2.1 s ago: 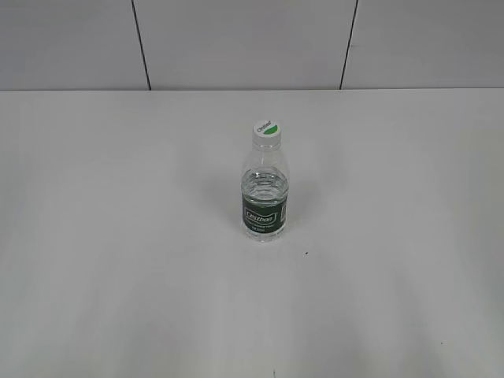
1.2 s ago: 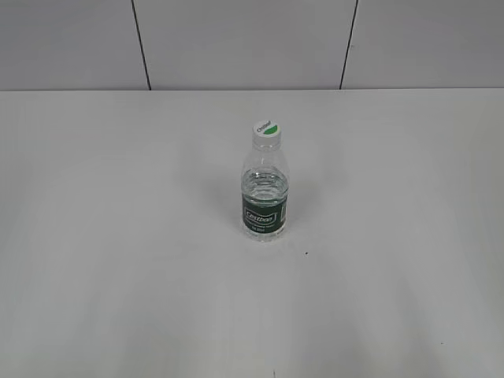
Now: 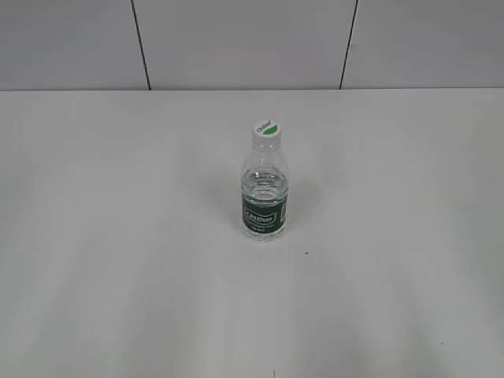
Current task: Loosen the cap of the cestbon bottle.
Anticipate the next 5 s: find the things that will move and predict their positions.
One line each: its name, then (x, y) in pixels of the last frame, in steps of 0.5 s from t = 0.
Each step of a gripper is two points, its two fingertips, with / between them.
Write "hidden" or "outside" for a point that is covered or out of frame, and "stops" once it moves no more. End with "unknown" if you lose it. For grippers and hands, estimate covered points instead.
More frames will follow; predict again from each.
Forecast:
robot's left gripper: outside outside outside outside (13, 113)/(51, 123) (109, 144)/(132, 167) (143, 161)/(159, 191) (213, 167)/(226, 202) (237, 177)/(251, 209) (265, 183)/(279, 215) (270, 189)/(282, 219)

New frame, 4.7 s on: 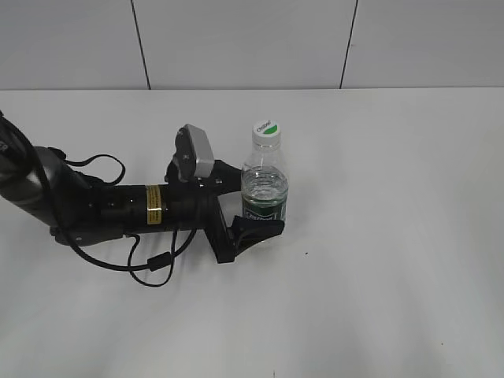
robot's right gripper: outside outside outside (446, 97)/(475, 77) (299, 79)/(330, 64) (246, 100)/(278, 88) (254, 129)/(283, 116) (254, 136)/(282, 123) (253, 143)/(280, 130) (258, 146)/(273, 133) (285, 140)/(267, 123)

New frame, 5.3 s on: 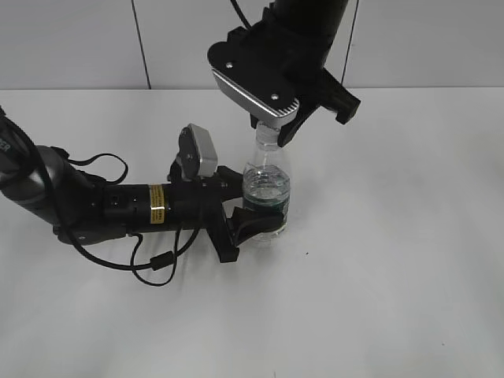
white and green bottle cap: (269, 131) (271, 112) (276, 99) (287, 93) (329, 98) (429, 137) (426, 175) (406, 191) (397, 202) stops
robot's left gripper: (271, 193)/(281, 215) (272, 192)/(281, 214) (271, 193)/(281, 215) (271, 193)/(281, 215) (272, 192)/(281, 214) (272, 192)/(281, 214) (272, 192)/(281, 214) (272, 191)/(281, 213) (270, 188)/(280, 209) (265, 182)/(279, 211) (248, 193)/(258, 223)
robot's right gripper: (283, 137)/(261, 123) (282, 135)/(258, 122) (283, 110)/(261, 94) (283, 104)/(294, 87) (311, 99)/(332, 92) (431, 149)/(454, 144) (411, 184)/(430, 180) (392, 200)/(410, 196) (386, 209)/(405, 206) (378, 213)/(415, 207) (384, 199)/(421, 193)

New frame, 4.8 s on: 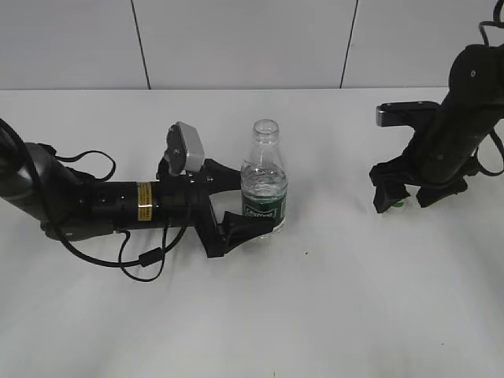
robot's left gripper: (258, 186)/(272, 217) (227, 187)/(234, 217) (161, 136)/(175, 164) (11, 113)/(50, 133) outside/(21, 160) outside/(1, 176) outside outside outside outside outside
robot's right gripper: (381, 210)/(417, 204) (388, 189)/(426, 183) (398, 166)/(437, 158) (422, 132)/(463, 118) (475, 112)/outside outside outside outside outside outside outside

